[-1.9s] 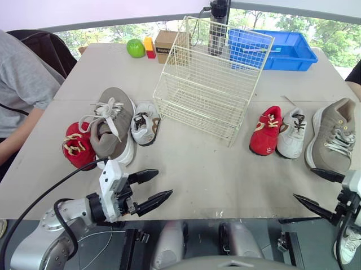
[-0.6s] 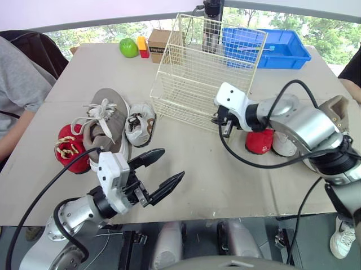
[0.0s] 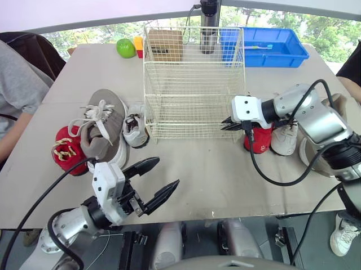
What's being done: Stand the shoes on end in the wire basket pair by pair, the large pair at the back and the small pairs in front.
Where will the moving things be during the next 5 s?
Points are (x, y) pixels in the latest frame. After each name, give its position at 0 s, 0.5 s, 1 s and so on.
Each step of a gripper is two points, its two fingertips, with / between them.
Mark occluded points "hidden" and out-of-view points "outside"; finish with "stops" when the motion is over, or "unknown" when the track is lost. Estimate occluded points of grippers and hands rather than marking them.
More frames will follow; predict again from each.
large grey sneaker: (108, 129) (108, 129) (108, 129) (108, 128) (113, 106) (149, 35) (230, 70) (258, 86) (258, 91) (227, 66) (201, 46)
left gripper: (160, 159)/(179, 180) (144, 154)/(166, 171) (120, 147)/(141, 152) (101, 140)/(117, 137) (101, 117)/(106, 114) (117, 36)/(123, 32) (178, 78)/(183, 66) (201, 90)/(203, 70) (204, 86)/(203, 60) (206, 77)/(208, 64) (197, 61)/(201, 56)
right gripper: (221, 122)/(221, 129) (222, 112)/(224, 135) (209, 111)/(210, 145) (200, 112)/(199, 155) (206, 106)/(205, 150) (220, 59)/(215, 105) (250, 57)/(250, 88) (259, 60)/(260, 79) (259, 66)/(258, 73) (239, 52)/(237, 51) (241, 40)/(233, 43)

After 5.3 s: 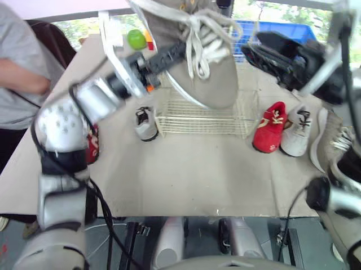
large grey sneaker: (189, 37) (187, 38) (185, 40) (183, 41) (183, 44) (188, 45) (190, 45) (187, 44) (184, 43) (176, 43) (166, 43)
left gripper: (185, 47)/(188, 43) (175, 40)/(183, 49) (166, 34)/(177, 54) (155, 25)/(170, 54) (145, 19)/(159, 41) (153, 51)/(167, 58) (159, 64)/(171, 62) (162, 48)/(171, 47) (164, 33)/(172, 33) (156, 25)/(163, 24) (135, 28)/(147, 25)
right gripper: (257, 35)/(241, 48) (265, 55)/(245, 72) (273, 75)/(249, 96) (279, 91)/(252, 116) (273, 93)/(249, 117) (268, 95)/(246, 119) (264, 96)/(244, 121) (264, 97)/(244, 121) (264, 97)/(243, 121) (261, 97)/(241, 121) (257, 97)/(238, 121)

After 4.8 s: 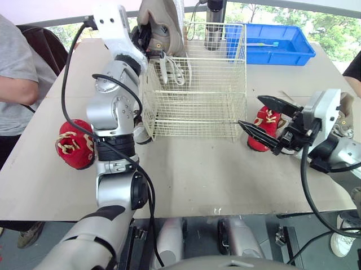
large grey sneaker: (329, 136) (329, 136) (329, 136) (329, 136) (329, 136) (335, 107) (342, 73) (291, 44) (240, 15) (219, 18) (218, 39)
left gripper: (142, 26)/(150, 25) (124, 31)/(143, 25) (170, 66)/(187, 73) (206, 142)/(213, 172) (226, 141)/(234, 178) (226, 130)/(239, 164) (224, 118)/(242, 148) (191, 117)/(211, 142) (158, 116)/(179, 137) (142, 113)/(165, 133) (140, 114)/(163, 133)
right gripper: (257, 97)/(238, 121) (258, 96)/(238, 120) (278, 86)/(255, 108) (346, 110)/(318, 117) (351, 107)/(336, 127) outside outside outside outside (228, 12)/(220, 14) (235, 38)/(220, 42)

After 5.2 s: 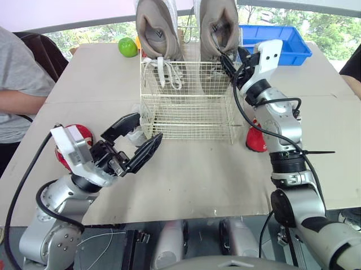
small white shoe: (140, 124) (140, 124) (140, 124) (140, 124) (117, 111) (116, 76) (222, 90) (228, 98) (218, 76) (212, 65) (214, 69)
left gripper: (140, 115)/(162, 133) (125, 123)/(149, 134) (109, 131)/(135, 134) (114, 141)/(138, 141) (110, 124)/(120, 121) (98, 91)/(106, 95) (176, 95)/(185, 98) (175, 95)/(181, 93) (172, 83)/(177, 89) (199, 93)/(203, 90) (198, 88)/(205, 86)
right gripper: (238, 48)/(221, 53) (241, 73)/(226, 91) (244, 99)/(231, 129) (232, 122)/(226, 157) (236, 118)/(227, 155) (242, 84)/(236, 128) (249, 60)/(244, 99) (239, 82)/(232, 95) (229, 76)/(225, 78) (225, 75)/(220, 71) (226, 78)/(222, 75)

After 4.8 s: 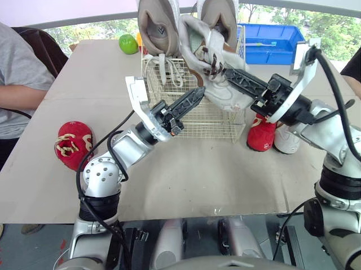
small white shoe: (215, 67) (212, 73) (208, 76) (208, 76) (168, 43) (166, 50) (173, 80) (172, 84) stops
small white shoe: (289, 130) (289, 130) (289, 130) (289, 130) (289, 130) (289, 130) (289, 130) (289, 130) (289, 130) (290, 130) (279, 113)
left gripper: (201, 90)/(205, 87) (192, 84)/(205, 84) (193, 85)/(204, 84) (195, 84)/(199, 83) (155, 43)/(159, 44) (155, 46)/(159, 55) (161, 70)/(167, 82) (159, 66)/(164, 93) (169, 78)/(169, 105) (197, 110)/(203, 141) (206, 128)/(216, 159)
right gripper: (227, 75)/(223, 72) (225, 82)/(221, 79) (221, 87)/(217, 84) (220, 86)/(216, 82) (238, 100)/(223, 134) (244, 102)/(228, 138) (241, 107)/(225, 143) (240, 107)/(225, 142) (280, 111)/(259, 132) (289, 115)/(278, 130) (285, 103)/(279, 114)

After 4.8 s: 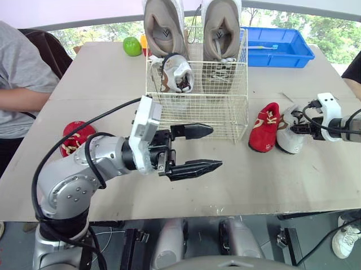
small white shoe: (291, 130) (262, 89) (233, 48) (224, 64) (220, 89) stops
small red shoe: (75, 147) (75, 147) (75, 147) (75, 147) (75, 147) (75, 147) (75, 147) (82, 106) (139, 70) (224, 68) (239, 76)
left gripper: (214, 130)/(223, 163) (194, 124)/(206, 153) (174, 119)/(189, 143) (163, 122)/(180, 145) (143, 128)/(163, 145) (82, 138)/(110, 136) (54, 162)/(83, 150) (69, 120)/(84, 114) (117, 78)/(123, 82) (194, 64)/(196, 77) (207, 71)/(206, 88)
right gripper: (294, 116)/(289, 129) (271, 83)/(264, 91) (248, 49)/(239, 54) (239, 62)/(223, 70) (231, 87)/(211, 104) (215, 108)/(205, 144) (202, 119)/(196, 157) (204, 106)/(197, 146) (221, 57)/(212, 90) (248, 22)/(238, 43) (255, 58)/(248, 70)

